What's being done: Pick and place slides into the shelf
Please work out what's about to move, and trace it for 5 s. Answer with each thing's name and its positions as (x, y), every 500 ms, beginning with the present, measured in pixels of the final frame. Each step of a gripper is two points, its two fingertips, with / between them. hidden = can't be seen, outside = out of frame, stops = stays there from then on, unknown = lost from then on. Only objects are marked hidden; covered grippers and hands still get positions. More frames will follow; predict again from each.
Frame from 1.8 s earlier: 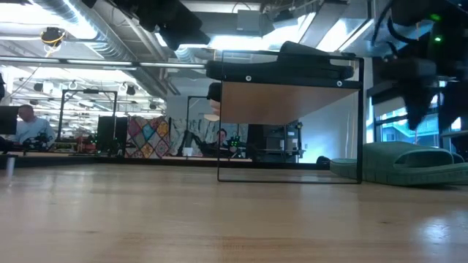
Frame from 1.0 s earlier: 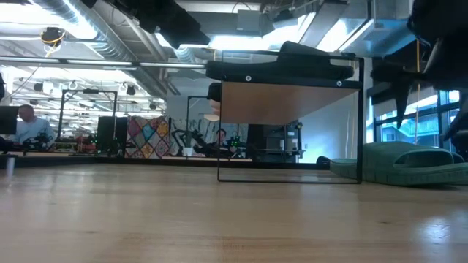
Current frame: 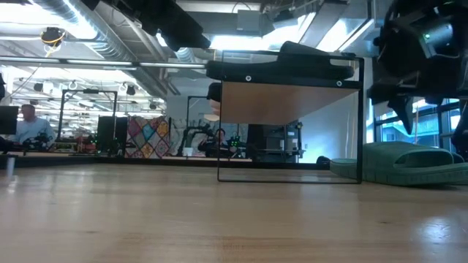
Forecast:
robot's right gripper: (413, 135)/(457, 141) (412, 145)/(450, 150) (404, 148)/(438, 151) (402, 150)/(432, 152) (417, 154)/(451, 148) (416, 158)/(449, 152) (416, 158)/(449, 152) (416, 158)/(449, 152) (412, 158)/(445, 153) (409, 159)/(443, 154) (408, 159)/(442, 154)

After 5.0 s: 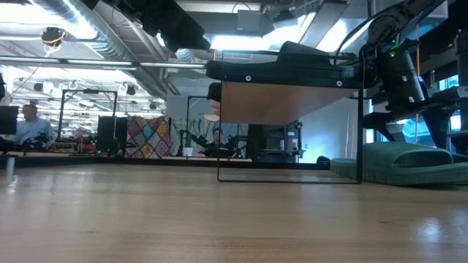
green slide sandal: (407, 159) (407, 159) (407, 159) (407, 159) (402, 155) (395, 152) (392, 156) stops
robot's left gripper: (209, 48)/(203, 37) (209, 48)/(203, 37) (209, 48)/(203, 37) (209, 48)/(203, 37) (209, 48)/(203, 37) (208, 48)/(203, 36) (208, 48)/(203, 36) (208, 48)/(203, 36) (208, 49)/(204, 37) (208, 49)/(204, 37) (216, 50)/(214, 38)
robot's right gripper: (408, 159)/(442, 154) (413, 158)/(436, 155) (419, 157)/(428, 156) (422, 157)/(425, 156) (415, 158)/(422, 157) (417, 132)/(424, 131) (416, 111)/(423, 110) (411, 113)/(418, 111) (394, 116)/(400, 115) (383, 117)/(389, 117) (379, 118)/(385, 117)

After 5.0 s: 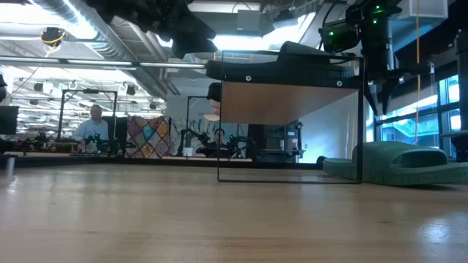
robot's left gripper: (216, 50)/(214, 38) (207, 27)/(203, 13) (200, 6)/outside (200, 7)/outside (200, 9)/outside (199, 16)/(193, 2) (198, 19)/(193, 6) (198, 20)/(193, 7) (198, 20)/(193, 6) (198, 21)/(194, 7) (198, 23)/(196, 10)
robot's right gripper: (379, 118)/(385, 117) (364, 68)/(369, 69) (354, 51)/(360, 53) (366, 88)/(372, 88) (367, 103)/(374, 104) (385, 99)/(398, 100) (375, 101)/(413, 104) (362, 107)/(391, 120) (380, 120)/(412, 134) (383, 141)/(416, 157) (393, 152)/(424, 167)

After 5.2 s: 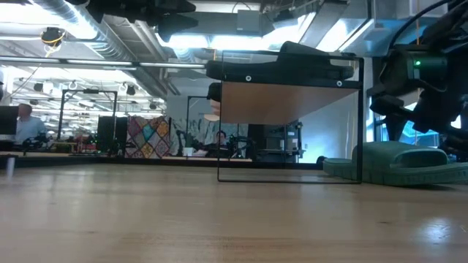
green slide sandal: (390, 159) (390, 159) (390, 159) (390, 159) (390, 159) (393, 145) (385, 98) (373, 100) (358, 105) (333, 128) (313, 144)
robot's right gripper: (394, 153)/(424, 168) (394, 151)/(425, 167) (393, 152)/(424, 166) (397, 153)/(419, 164) (405, 156)/(414, 160) (390, 140)/(390, 141) (379, 88)/(380, 88) (377, 71)/(378, 71) (361, 87)/(361, 88) (337, 111)/(338, 111) (321, 130)/(321, 131)

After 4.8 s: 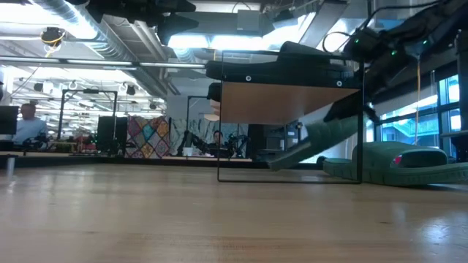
green slide sandal: (318, 141) (305, 149) (292, 156) (293, 157) (295, 158) (295, 159) (295, 159) (293, 159) (285, 159) (272, 159) (261, 159)
robot's left gripper: (198, 24)/(196, 10) (198, 24)/(196, 10) (198, 30)/(198, 16) (197, 34)/(199, 21) stops
robot's right gripper: (327, 123)/(328, 123) (314, 144)/(315, 144) (311, 147)/(314, 150) (310, 146)/(317, 153) (309, 131)/(317, 142) (332, 135)/(346, 145) (346, 153)/(364, 159) (350, 163)/(368, 165) (334, 166)/(352, 170) (317, 165)/(334, 172) (308, 163)/(324, 170)

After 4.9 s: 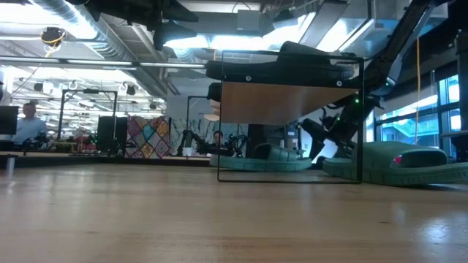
robot's left gripper: (197, 34)/(199, 21) (197, 35)/(199, 22) (196, 36)/(198, 23) (196, 36)/(198, 23) (197, 36)/(198, 23) (194, 44)/(195, 31) stops
robot's right gripper: (309, 164)/(325, 171) (312, 164)/(329, 172) (320, 133)/(335, 141) (329, 86)/(343, 101) (357, 36)/(372, 56) outside/(350, 14) outside (424, 3)/(410, 20) (455, 105)/(436, 99) (464, 158)/(441, 144) (443, 167)/(425, 151)

